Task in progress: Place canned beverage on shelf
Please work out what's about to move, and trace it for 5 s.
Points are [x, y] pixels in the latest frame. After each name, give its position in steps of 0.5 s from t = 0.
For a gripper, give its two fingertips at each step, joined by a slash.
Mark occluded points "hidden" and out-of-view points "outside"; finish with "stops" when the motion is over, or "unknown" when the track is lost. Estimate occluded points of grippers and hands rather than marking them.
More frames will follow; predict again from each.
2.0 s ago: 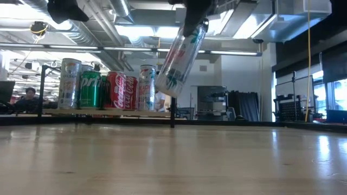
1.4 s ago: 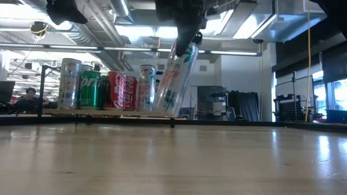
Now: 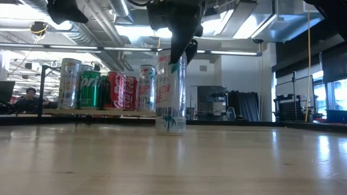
white Celsius Peach Vibe can: [171, 92] [171, 92] [171, 92] [171, 92] [171, 92] [171, 92] [171, 92] [161, 62] [153, 43] [148, 47] [143, 62]
robot's left gripper: [87, 21]/outside [87, 21]/outside [87, 21]/outside [87, 21]/outside [85, 21]/outside [86, 21]/outside [87, 18]/outside [85, 14]/outside [86, 13]/outside [91, 16]/outside [92, 16]/outside
robot's right gripper: [174, 63]/[178, 76] [188, 45]/[187, 60] [187, 6]/[186, 26] [177, 21]/[182, 45] [170, 34]/[178, 58] [161, 60]/[170, 76] [162, 66]/[168, 75] [151, 29]/[156, 43] [149, 13]/[152, 26] [143, 28]/[145, 37] [138, 39]/[139, 48]

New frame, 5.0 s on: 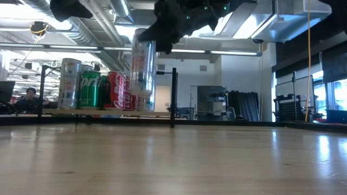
white Celsius Peach Vibe can: [143, 62] [130, 86] [130, 89] [135, 92] [135, 92] [135, 86] [132, 55] [142, 70] [144, 85] stops
robot's left gripper: [92, 16]/outside [92, 16]/outside [91, 15]/outside [91, 16]/outside [91, 16]/outside [92, 15]/outside [87, 9]/outside [92, 9]/outside stops
robot's right gripper: [138, 39]/[139, 48] [123, 57]/[123, 66] [123, 64]/[122, 72] [128, 61]/[130, 72] [128, 52]/[136, 70] [128, 69]/[134, 76] [126, 31]/[131, 39] [139, 56]/[144, 60] [139, 72]/[144, 74] [136, 70]/[146, 74] [146, 47]/[154, 55]

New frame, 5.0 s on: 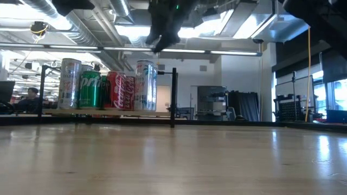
robot's left gripper: [93, 7]/outside [111, 27]/[104, 7] [113, 26]/[111, 19] [113, 27]/[113, 23] [114, 26]/[113, 22] [114, 26]/[113, 23] [107, 35]/[106, 32] [93, 48]/[92, 46] stops
robot's right gripper: [146, 47]/[154, 55] [165, 24]/[171, 38] [213, 24]/[217, 40] [239, 27]/[240, 45] [256, 44]/[256, 47] [270, 59]/[269, 61] [265, 67]/[264, 69] [264, 69]/[263, 72] [266, 71]/[264, 74] [274, 50]/[272, 53] [274, 50]/[272, 53]

